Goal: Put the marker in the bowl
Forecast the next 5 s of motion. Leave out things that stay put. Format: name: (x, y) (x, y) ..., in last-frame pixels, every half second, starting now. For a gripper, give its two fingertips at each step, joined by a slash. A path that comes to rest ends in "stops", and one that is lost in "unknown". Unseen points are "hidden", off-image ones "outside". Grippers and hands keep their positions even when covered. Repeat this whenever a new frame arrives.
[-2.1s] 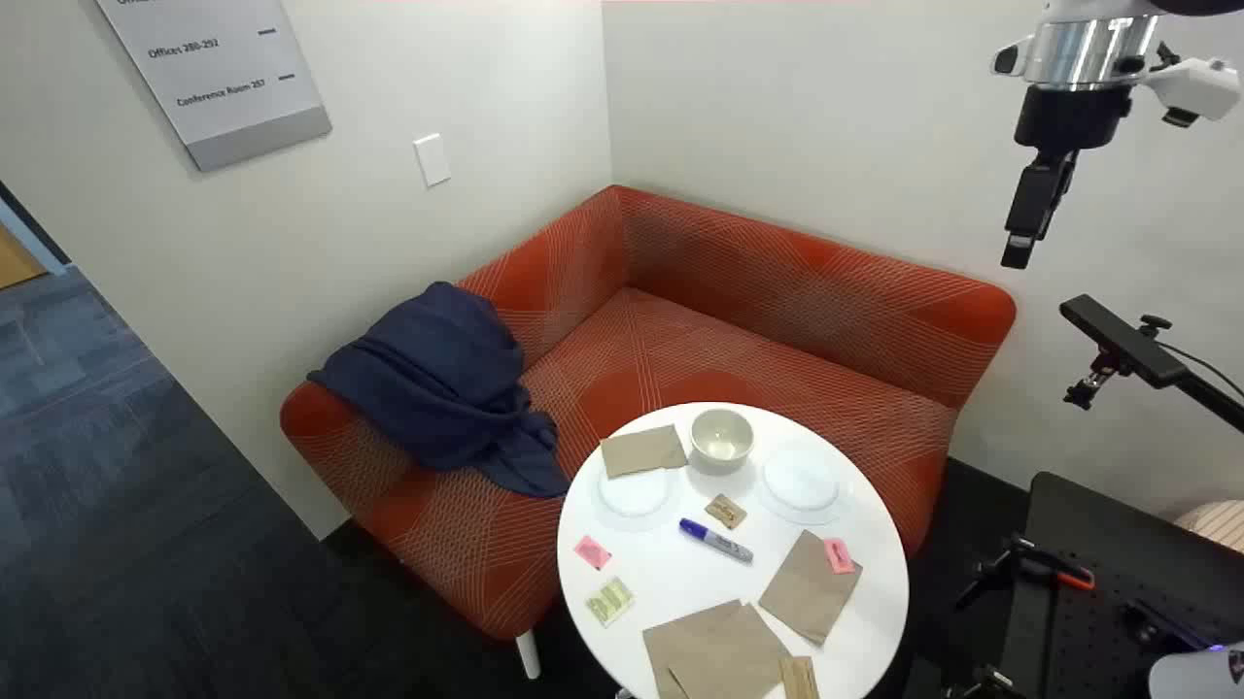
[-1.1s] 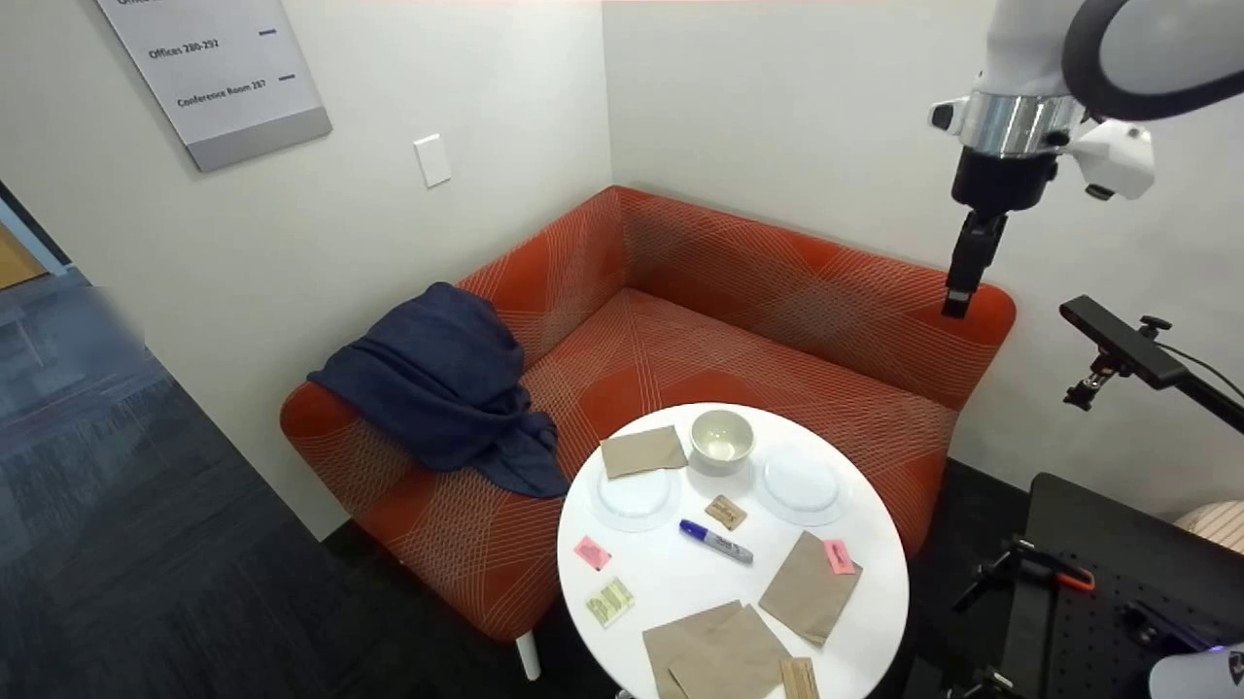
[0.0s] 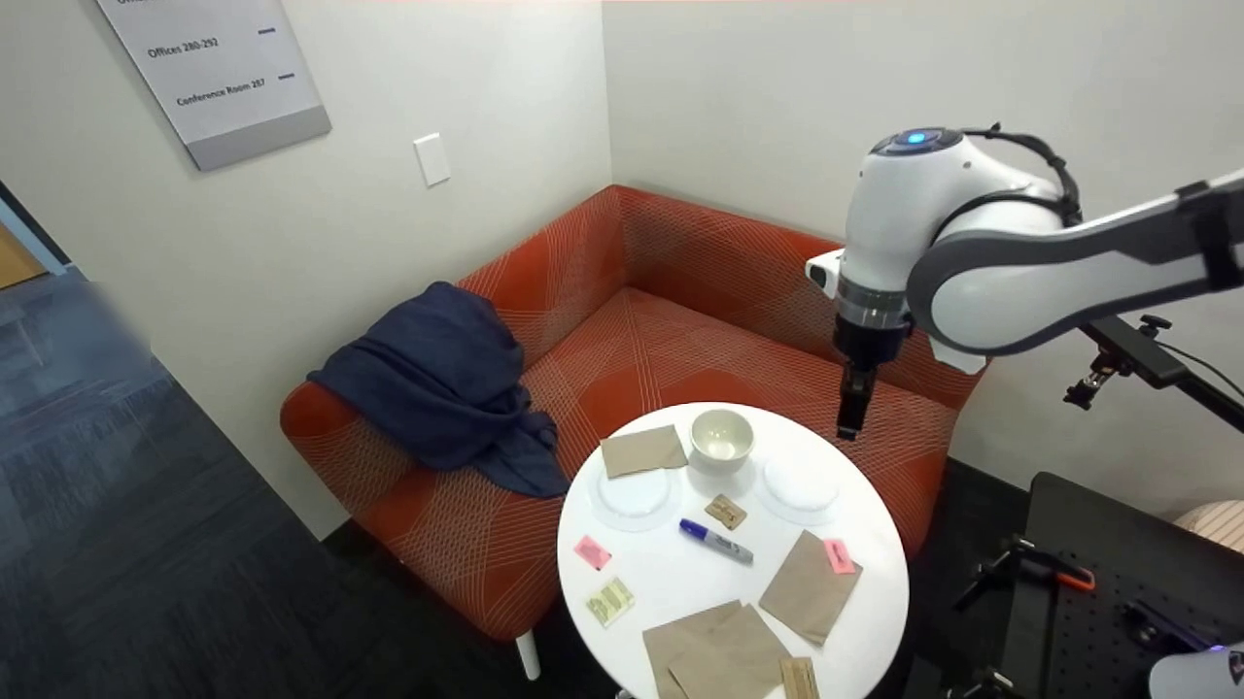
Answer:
gripper: (852, 387)/(844, 433) (805, 437)/(793, 485) (785, 465)/(768, 512) (781, 484)/(761, 528) (765, 498)/(742, 541) (738, 497)/(716, 539) (713, 502)/(692, 544) (708, 513)/(685, 556) (715, 517)/(691, 558) (715, 530)/(699, 554) (709, 536)/(702, 546)

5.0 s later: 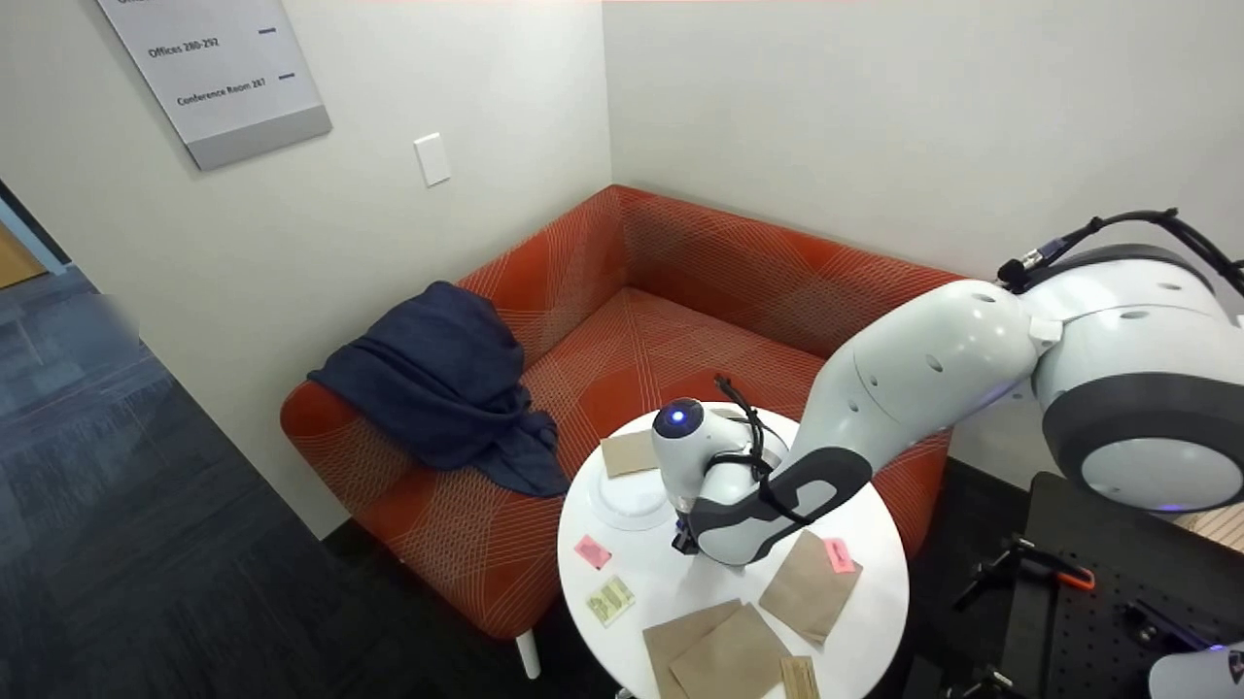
blue-capped marker: (711, 542) (714, 499) (720, 454) (738, 415) (751, 406) (754, 408) hidden hidden hidden hidden hidden
gripper: (709, 536)/(702, 546) (707, 500)/(699, 510) (717, 445)/(709, 453) (740, 403)/(730, 409) (757, 395)/(746, 400) (760, 398)/(748, 402) (742, 393)/(730, 396) (706, 395)/(695, 398) (700, 393)/(689, 395) (715, 391)/(703, 393) (725, 397)/(713, 399)

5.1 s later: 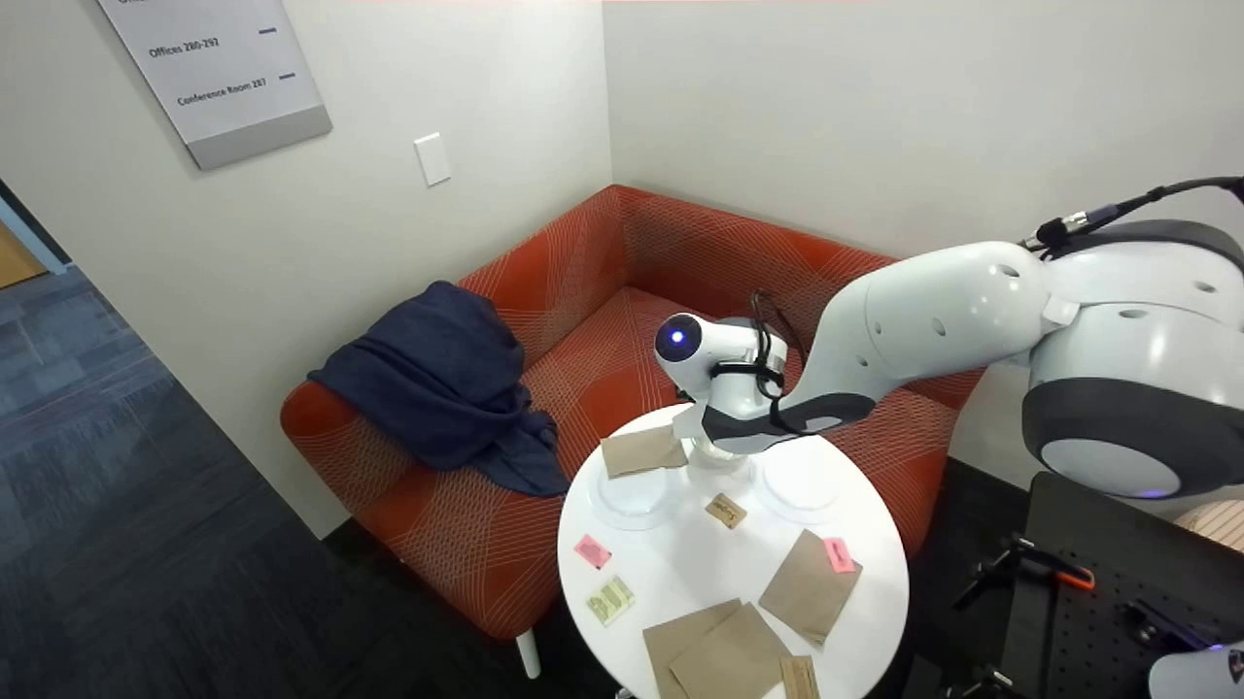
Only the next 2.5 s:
gripper: (726, 397)/(711, 400) (740, 393)/(701, 398) (748, 369)/(702, 373) (766, 345)/(717, 348) (794, 338)/(739, 345) (804, 341)/(747, 350)

